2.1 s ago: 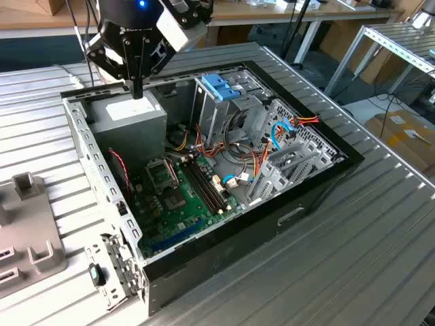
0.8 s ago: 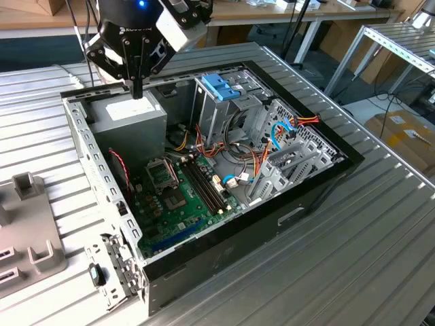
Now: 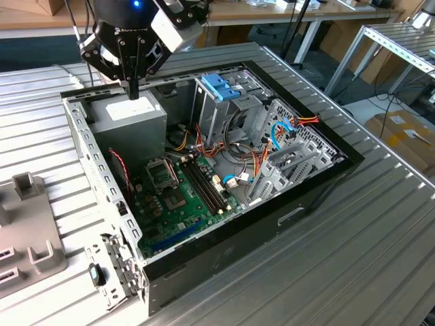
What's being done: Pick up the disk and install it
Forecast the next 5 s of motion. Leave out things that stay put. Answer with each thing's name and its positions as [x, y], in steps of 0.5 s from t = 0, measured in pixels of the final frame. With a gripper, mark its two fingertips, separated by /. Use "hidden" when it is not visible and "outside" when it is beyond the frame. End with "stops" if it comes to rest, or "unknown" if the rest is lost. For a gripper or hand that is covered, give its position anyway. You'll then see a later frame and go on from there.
gripper: [136, 99]/[136, 99] [135, 99]/[134, 99] [134, 99]/[134, 99] [134, 99]/[134, 99] [132, 100]/[131, 100] [124, 101]/[123, 102] [116, 103]/[116, 103] [114, 104]/[113, 104] stops

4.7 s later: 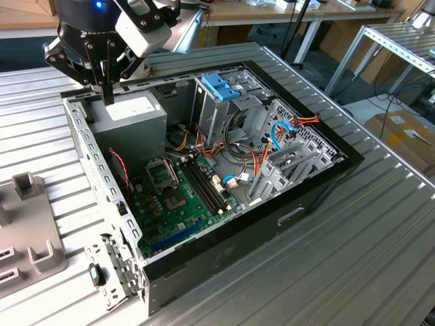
gripper: [112, 104]/[112, 104] [112, 104]/[111, 104] [111, 104]/[111, 104] [109, 105]/[109, 105] [104, 106]/[103, 106] [99, 107]/[98, 107] [96, 108]/[96, 108] [95, 108]/[95, 108] [95, 108]/[95, 108] [95, 108]/[94, 108] [86, 110]/[85, 110]

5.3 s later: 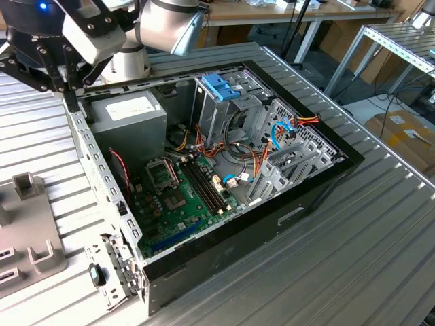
gripper: [77, 112]/[77, 112] [75, 112]/[74, 112] [74, 112]/[74, 112] [74, 112]/[74, 112] [70, 113]/[70, 113] [60, 116]/[59, 116] [53, 116]/[53, 117] [51, 117]/[51, 117] [51, 117]/[51, 117] [49, 118]/[48, 118] [45, 118]/[45, 119]

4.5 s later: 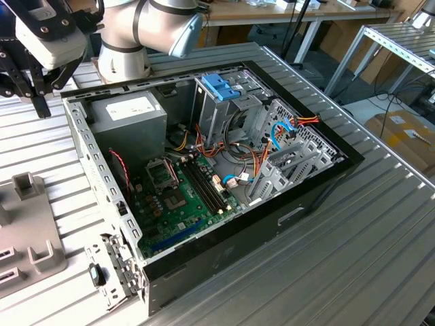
gripper: [49, 118]/[48, 118] [45, 118]/[45, 119] [44, 119]/[43, 119] [44, 119]/[43, 119] [43, 119]/[43, 119] [36, 121]/[35, 121] [23, 123]/[23, 123] [9, 124]/[9, 125] outside outside outside

